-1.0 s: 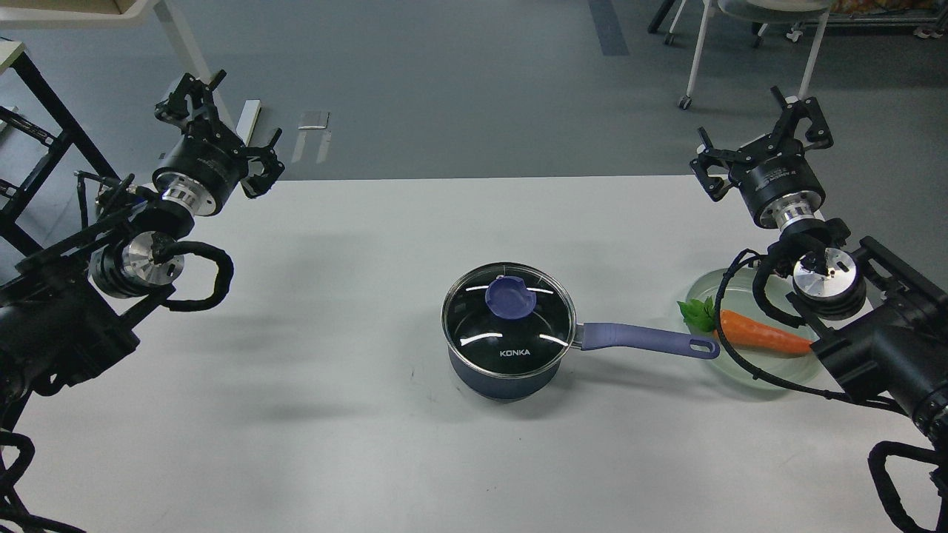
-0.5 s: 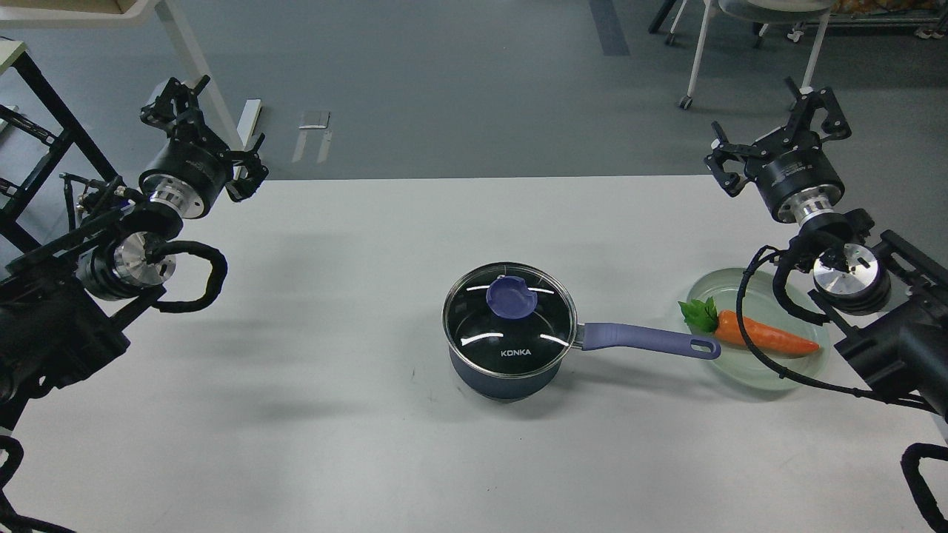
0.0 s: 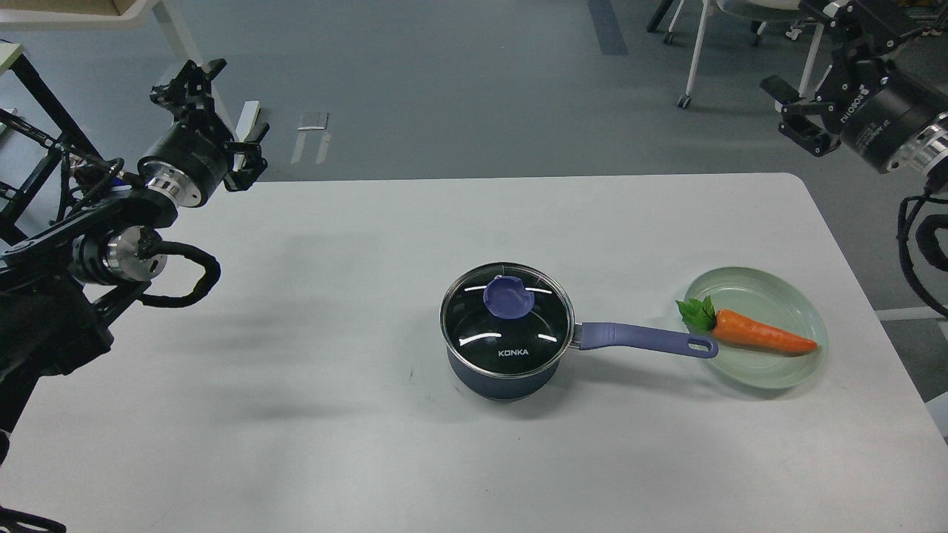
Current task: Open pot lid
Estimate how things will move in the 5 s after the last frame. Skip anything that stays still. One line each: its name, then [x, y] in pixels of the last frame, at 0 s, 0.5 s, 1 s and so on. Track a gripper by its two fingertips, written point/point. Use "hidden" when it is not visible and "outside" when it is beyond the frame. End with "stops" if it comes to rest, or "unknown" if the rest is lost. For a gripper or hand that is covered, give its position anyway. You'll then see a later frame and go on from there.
glass lid with purple knob: [508, 318] [508, 318] [508, 318] [508, 318] [509, 317] [517, 297] [510, 301] [506, 301] [492, 303] [492, 303] [492, 291]
blue saucepan with purple handle: [523, 333] [523, 333] [523, 333] [523, 333] [523, 332] [530, 315] [524, 318] [519, 318] [507, 321] stops
robot's left gripper: [215, 63]/[257, 121] [236, 59]/[272, 118] [245, 51]/[278, 112] [247, 46]/[280, 108] [246, 45]/[279, 107] [314, 35]/[324, 97] [445, 118]/[410, 126] [513, 292]/[484, 239] [522, 293]/[492, 243] [512, 302]/[491, 266] [509, 282]/[495, 261]
robot's right gripper: [808, 1]/[766, 76] [626, 165]/[665, 159] [635, 338]/[662, 282] [626, 370]/[646, 320] [634, 359]/[643, 336] [638, 350]/[643, 336] [633, 354]/[639, 340] [623, 355]/[629, 342] [613, 354]/[619, 340] stops

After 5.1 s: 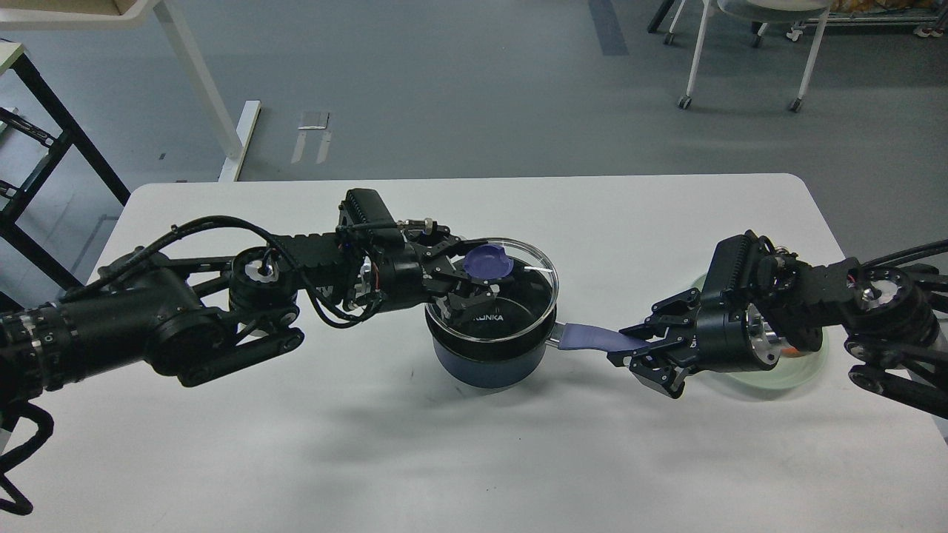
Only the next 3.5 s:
glass lid with purple knob: [492, 289] [337, 271] [236, 347] stops
robot's left gripper: [503, 268]/[488, 247] [346, 256]/[332, 237] [241, 339]/[225, 321] [255, 336]/[221, 301] [226, 172]/[178, 170] [202, 32]/[188, 82] [215, 15]/[242, 77] [192, 55]/[241, 109]
robot's right gripper: [614, 357]/[620, 343] [616, 358]/[622, 344] [616, 354]/[622, 340] [616, 364]/[629, 334] [615, 339]/[643, 292] [703, 14]/[734, 35] outside/[744, 22] [756, 43]/[696, 92]

